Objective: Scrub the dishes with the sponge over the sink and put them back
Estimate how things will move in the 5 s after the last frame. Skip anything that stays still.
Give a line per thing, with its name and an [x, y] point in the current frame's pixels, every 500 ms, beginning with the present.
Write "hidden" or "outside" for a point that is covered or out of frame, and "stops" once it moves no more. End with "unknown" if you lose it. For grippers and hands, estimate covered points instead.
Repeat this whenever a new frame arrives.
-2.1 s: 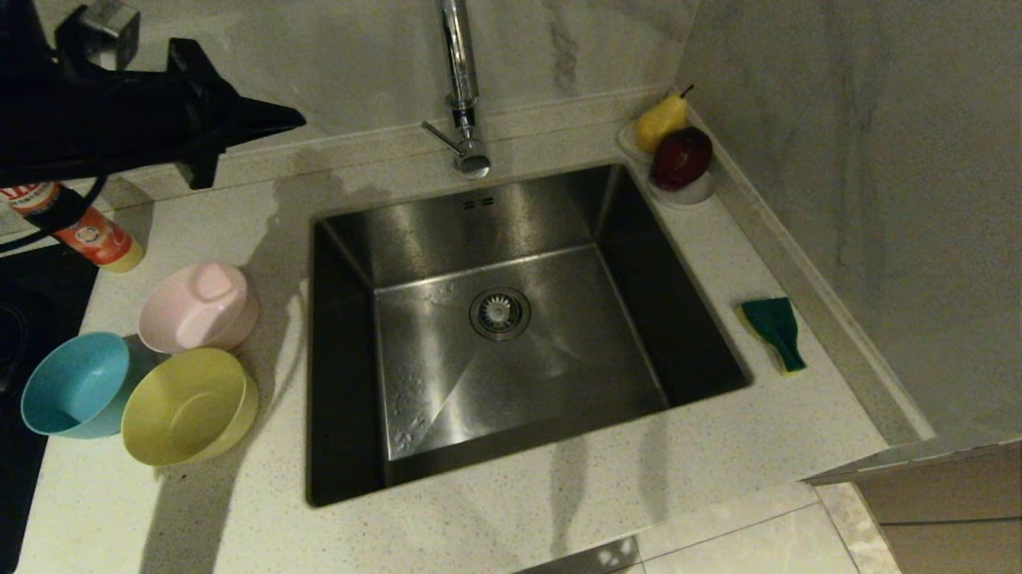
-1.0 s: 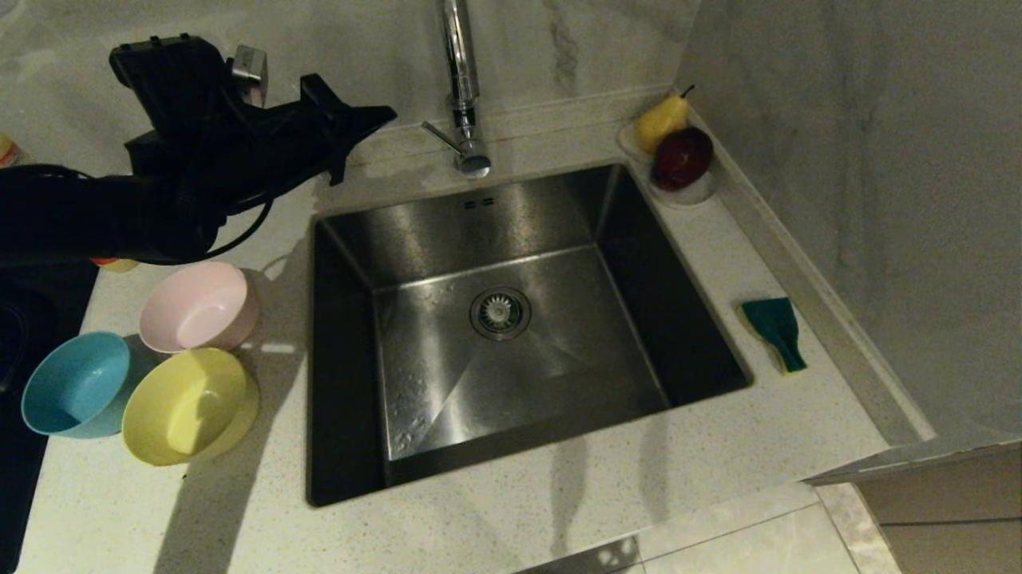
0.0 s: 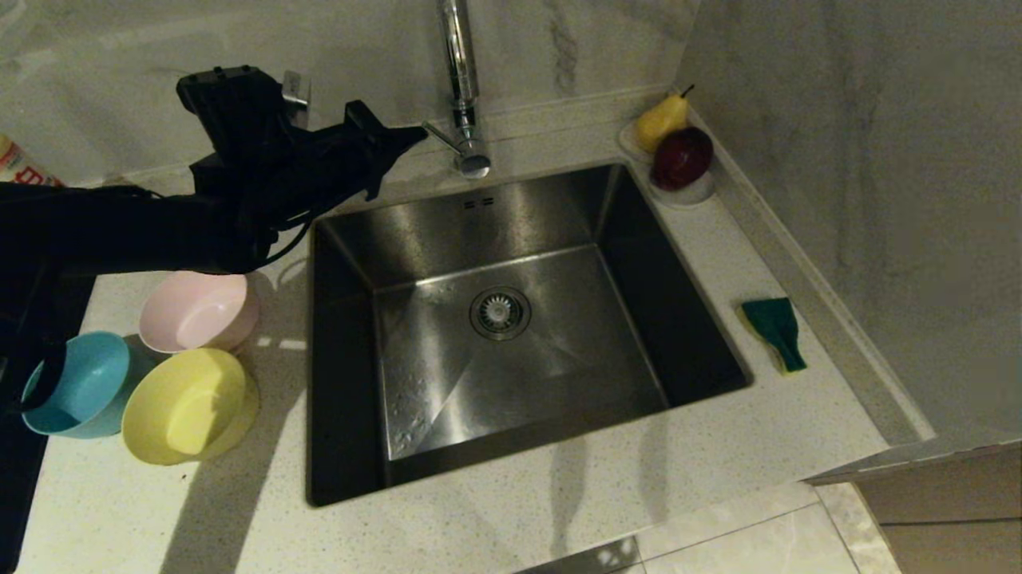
robot's left gripper: [416, 130] [421, 127] [416, 107] [422, 120] [422, 128] [418, 116] [442, 136] [413, 113] [288, 28] [33, 1] outside

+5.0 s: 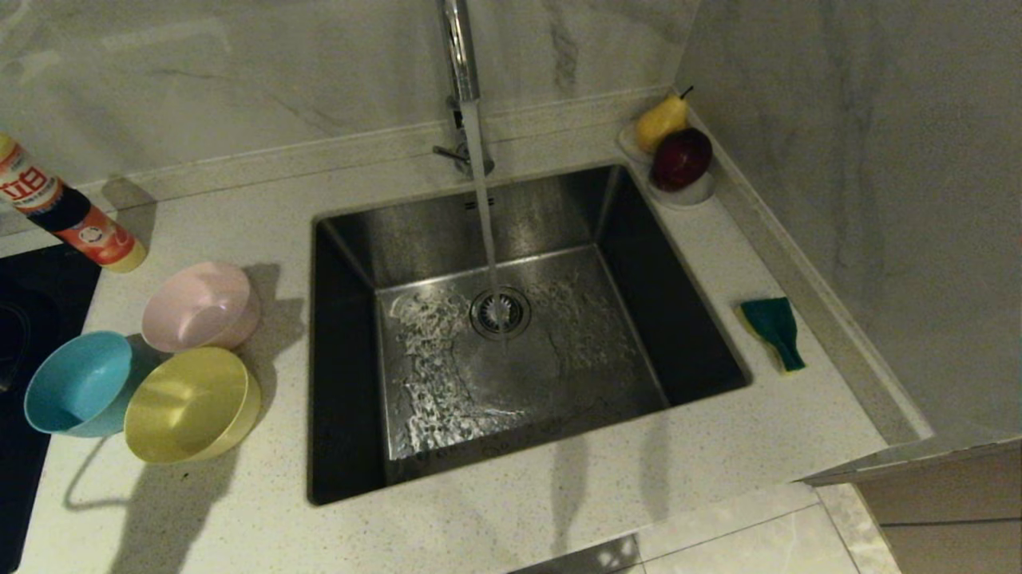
robot's right gripper: outside outside outside outside outside outside outside outside outside [928, 400] [866, 413]

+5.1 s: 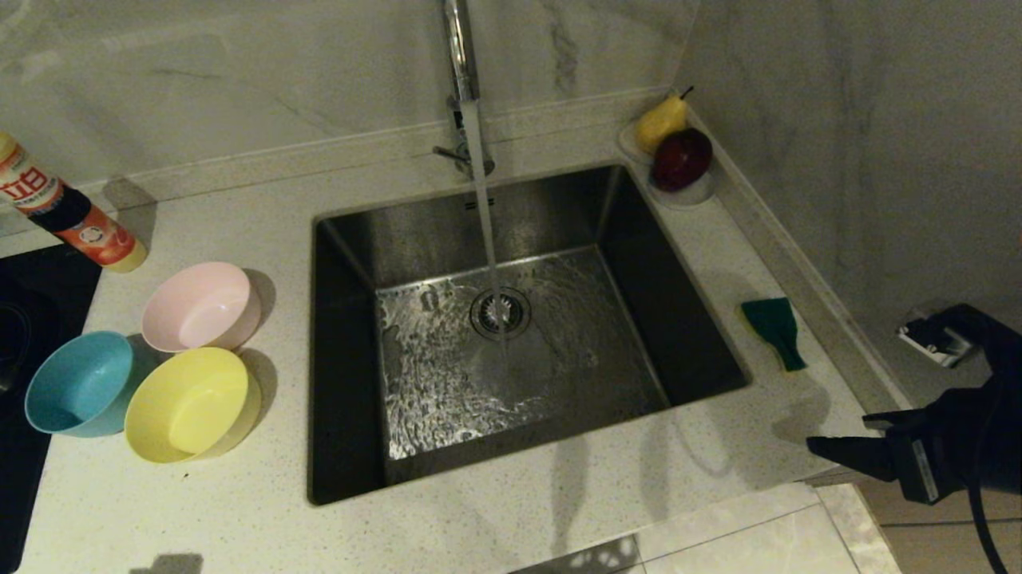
green and yellow sponge: [773, 330] [773, 330] [773, 330] [773, 330] [773, 330] [773, 330] [773, 332] [783, 330] [811, 340] [797, 383] [786, 394]
robot's right gripper: [862, 416] [833, 416] [810, 402] [802, 382] [791, 356] [793, 354] [793, 357] [808, 344] [852, 368] [850, 421] [830, 440]

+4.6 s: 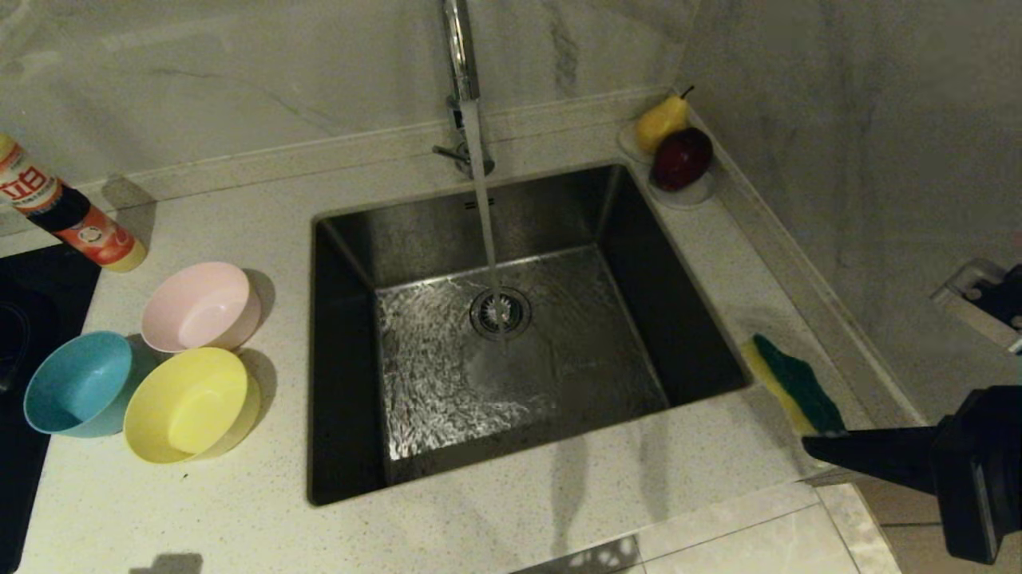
green and yellow sponge: [794, 392] [785, 394] [776, 397] [772, 394] [769, 391] [765, 390] [761, 393] [758, 394] stops
robot's left gripper: outside outside outside outside outside outside outside outside [18, 407] [28, 415] [32, 417]
robot's right gripper: [848, 426] [825, 441] [823, 433] [831, 418] [820, 414] [809, 421] [807, 421] [802, 424] stops

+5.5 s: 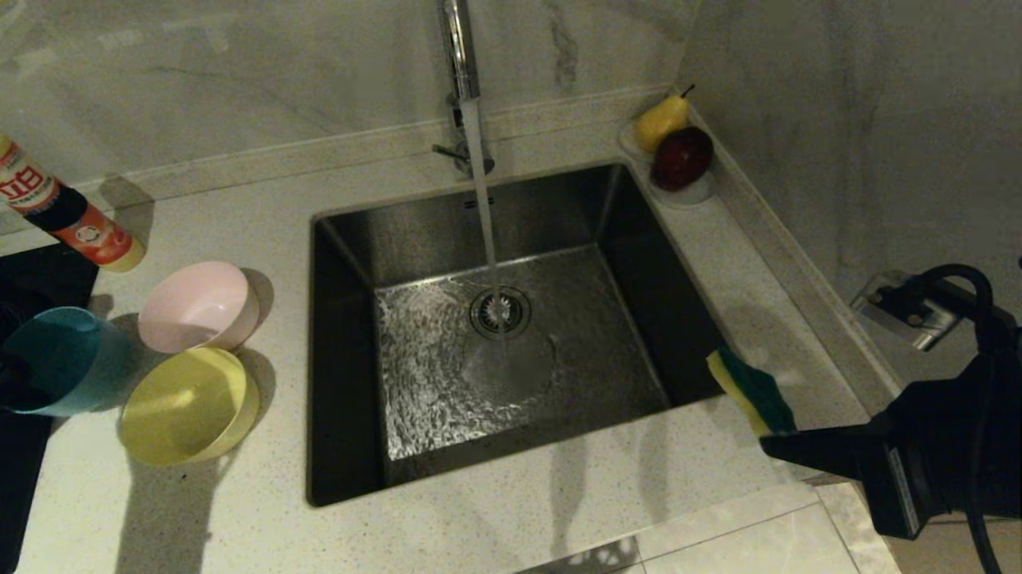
green and yellow sponge: [752, 399] [755, 397] [759, 395] [755, 387] [752, 382] [755, 382] [754, 380] [752, 376] [750, 377] [749, 382] [750, 388]
blue bowl: [62, 362] [7, 283] [92, 191] [277, 200] [414, 244] [462, 262] [476, 261] [478, 258] [476, 258] [465, 260] [440, 260]
robot's left gripper: outside outside [1, 199] [244, 208] [383, 257] [430, 272] [445, 265] [447, 265] [446, 264] [437, 266] [406, 269]
robot's right gripper: [798, 425] [801, 424] [808, 424] [803, 422] [797, 413] [800, 412] [800, 411] [795, 405] [795, 405] [793, 409] [795, 418]

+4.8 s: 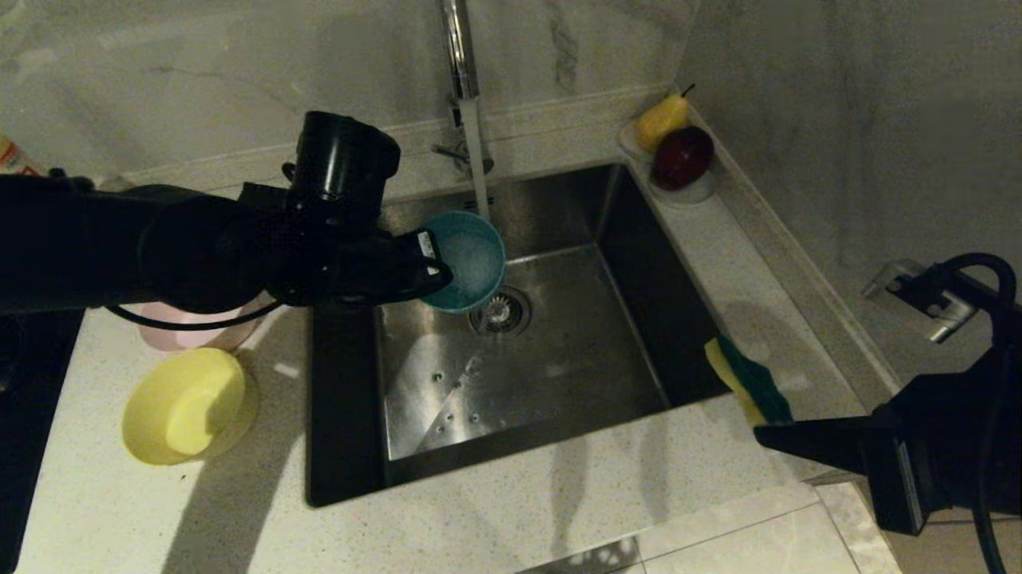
green and yellow sponge: [749, 386] [750, 391] [749, 392] [745, 396] [739, 401] [724, 378] [705, 336] [673, 299] [621, 276] [596, 291] [582, 286]
blue bowl: [455, 262] [417, 251] [375, 145] [296, 83] [291, 104] [362, 183] [461, 274] [531, 292] [541, 282] [534, 291] [532, 296]
robot's left gripper: [420, 266] [380, 240] [326, 138] [249, 80] [189, 42] [311, 194] [421, 285] [487, 275] [491, 267] [485, 274] [481, 279]
robot's right gripper: [794, 416] [794, 420] [793, 421] [787, 425] [786, 429] [781, 423] [775, 345] [766, 296] [685, 268] [631, 248] [615, 245]

